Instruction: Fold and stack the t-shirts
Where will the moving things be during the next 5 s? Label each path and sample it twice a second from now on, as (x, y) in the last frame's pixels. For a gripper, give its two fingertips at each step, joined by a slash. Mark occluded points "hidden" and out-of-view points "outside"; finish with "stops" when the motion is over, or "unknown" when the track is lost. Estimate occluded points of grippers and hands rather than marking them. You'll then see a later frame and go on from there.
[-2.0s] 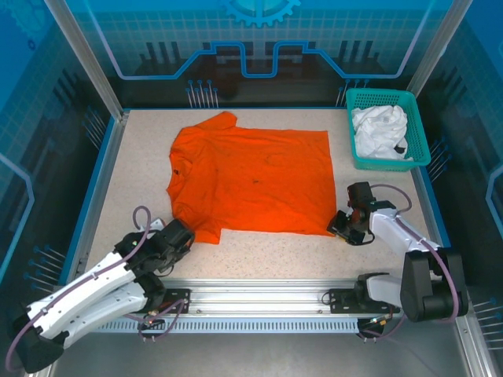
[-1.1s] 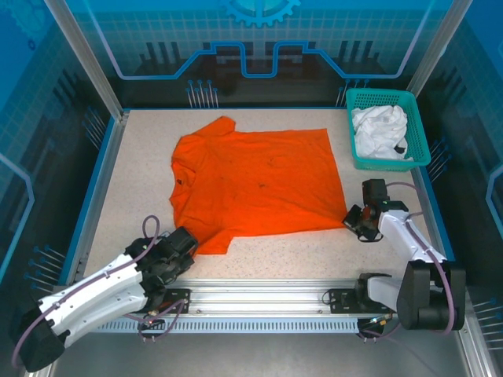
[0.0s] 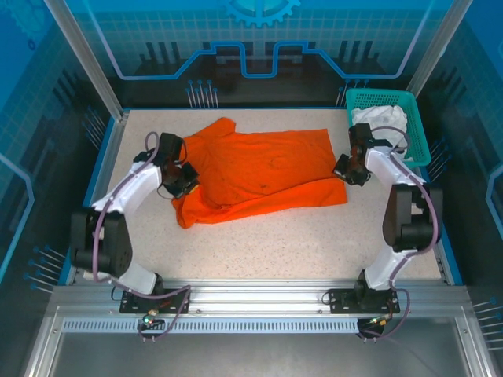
orange t-shirt: (256, 171) (255, 168) (255, 168) (255, 168) (255, 168) (256, 170) (259, 176) (261, 182) (263, 185) stops
robot's left gripper: (195, 187)/(195, 187) (192, 169)/(198, 163) (169, 195)/(185, 180) (182, 227)/(191, 213) (186, 215)/(188, 212) (179, 201)/(179, 201) (167, 225)/(168, 222) (159, 210)/(164, 203) (203, 218)/(209, 214) (181, 224)/(186, 220) (169, 219)/(176, 213)
robot's right gripper: (342, 179)/(342, 179) (344, 178)/(344, 178) (339, 178)/(351, 187) (332, 198)/(343, 206) (337, 197)/(342, 201) (342, 195)/(342, 195) (346, 205)/(348, 207) (358, 198)/(370, 211) (343, 210)/(351, 217) (347, 206)/(358, 218) (349, 205)/(363, 220)

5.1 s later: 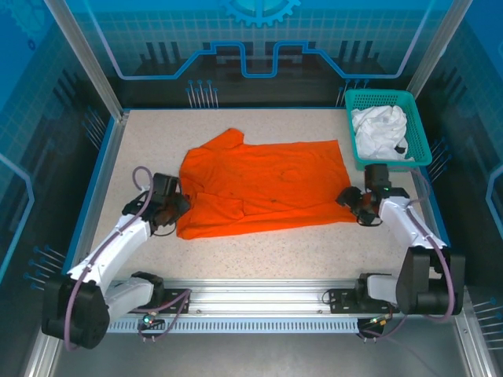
orange t-shirt: (263, 187) (263, 187) (254, 192) (245, 201) (241, 205) stops
robot's left gripper: (176, 211)/(183, 205) (208, 223)/(215, 218) (195, 233)/(204, 227) (177, 245)/(187, 238) (172, 210)/(190, 197) (196, 145)/(213, 134) (210, 137)/(225, 130) (213, 144)/(229, 140) (211, 146)/(227, 143) (212, 146)/(224, 143) (214, 145)/(215, 145)
robot's right gripper: (342, 202)/(357, 215) (287, 212)/(301, 215) (272, 223)/(287, 226) (251, 244)/(268, 245) (256, 233)/(276, 233) (309, 165)/(327, 169) (312, 155)/(327, 159) (317, 161)/(331, 164) (318, 161)/(327, 163) (320, 163)/(325, 164) (322, 162)/(322, 162)

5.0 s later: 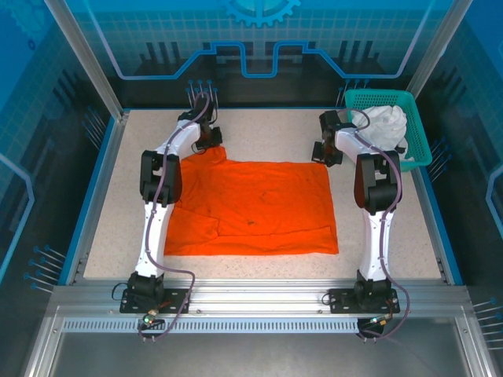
orange t-shirt: (241, 205) (241, 206) (242, 210) (242, 216) stops
robot's left gripper: (214, 145)/(215, 145) (212, 145)/(212, 145) (198, 160)/(198, 160) (184, 182)/(184, 182) (178, 215)/(185, 211) (167, 203)/(184, 189) (167, 196)/(179, 183) (170, 187)/(174, 183) (160, 193)/(161, 191) (160, 184)/(173, 171) (196, 207)/(211, 201)
robot's right gripper: (322, 162)/(322, 162) (320, 163)/(320, 163) (324, 168)/(324, 168) (328, 179)/(328, 179) (329, 189)/(330, 189) (332, 188)/(344, 194) (302, 179)/(310, 182) (305, 184)/(312, 186) (311, 187)/(318, 191) (308, 176)/(320, 183) (290, 196)/(302, 199)

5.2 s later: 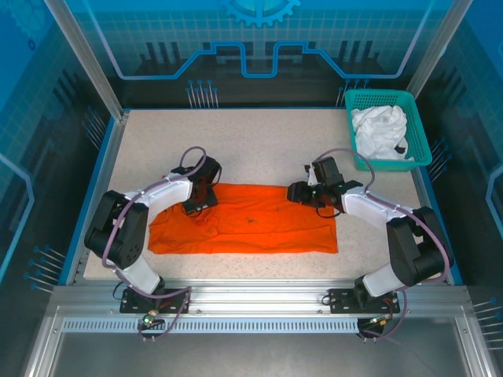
orange t-shirt: (244, 218) (244, 218) (244, 218) (244, 218) (244, 218) (244, 218) (244, 218) (244, 218) (252, 202) (259, 193) (260, 198)
robot's left gripper: (194, 208)/(208, 203) (198, 201)/(208, 198) (201, 202)/(206, 200) (204, 201)/(204, 201) (196, 200)/(196, 200) (169, 222)/(170, 222) (151, 227)/(159, 219) (181, 205)/(187, 201) (198, 168)/(203, 165) (243, 142)/(250, 139) (251, 137)/(261, 134)
robot's right gripper: (289, 195)/(301, 197) (288, 195)/(298, 197) (289, 196)/(298, 199) (289, 197)/(298, 199) (289, 197)/(298, 200) (289, 197)/(299, 200) (295, 194)/(305, 198) (312, 198)/(322, 203) (314, 204)/(324, 209) (295, 223)/(305, 229) (285, 247)/(299, 255)

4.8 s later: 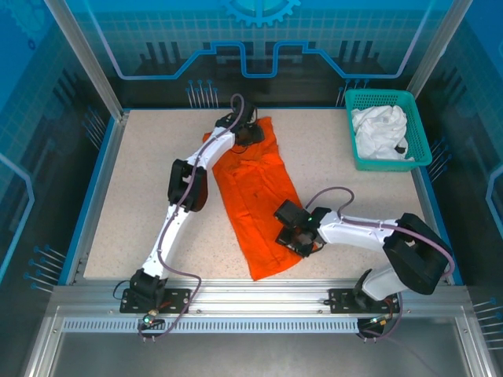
orange t-shirt: (260, 198) (260, 198) (260, 197) (257, 195) (249, 194) (251, 194) stops
robot's left gripper: (252, 140)/(260, 138) (233, 122)/(245, 118) (214, 158)/(219, 156) (235, 143)/(240, 141) (230, 138)/(236, 136) (227, 133)/(242, 128) (204, 158)/(220, 150) (207, 252)/(216, 249) (214, 267)/(222, 263) (218, 267)/(223, 264) (218, 266)/(223, 264)
robot's right gripper: (283, 242)/(295, 249) (278, 237)/(294, 242) (253, 253)/(265, 250) (231, 254)/(243, 254) (214, 247)/(227, 249) (221, 247)/(239, 247) (257, 244)/(275, 245) (288, 258)/(302, 260) (280, 263)/(293, 265) stops

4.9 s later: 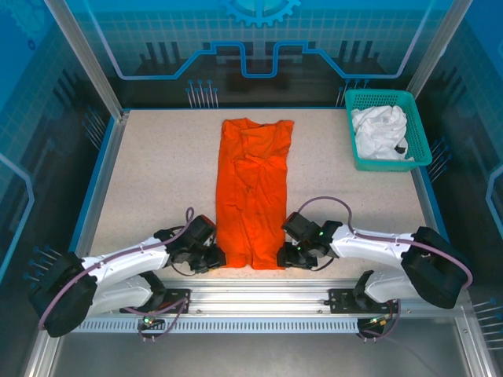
orange t-shirt: (253, 194) (253, 194) (253, 197) (254, 195) (254, 187) (254, 177) (254, 169) (254, 168) (254, 168) (253, 171) (250, 179)
robot's left gripper: (218, 266)/(223, 264) (219, 262)/(219, 262) (212, 268)/(213, 268) (215, 270)/(215, 270) (221, 216)/(222, 216) (221, 189)/(221, 189) (222, 177)/(222, 177) (210, 156)/(220, 150) (232, 192)/(235, 191) (233, 209)/(237, 207) (222, 227)/(225, 226)
robot's right gripper: (280, 264)/(291, 265) (280, 265)/(287, 266) (285, 267)/(285, 267) (291, 269)/(291, 269) (285, 213)/(286, 213) (287, 186)/(287, 187) (284, 176)/(284, 176) (291, 167)/(298, 173) (271, 197)/(273, 198) (271, 213)/(273, 214) (270, 228)/(272, 229)

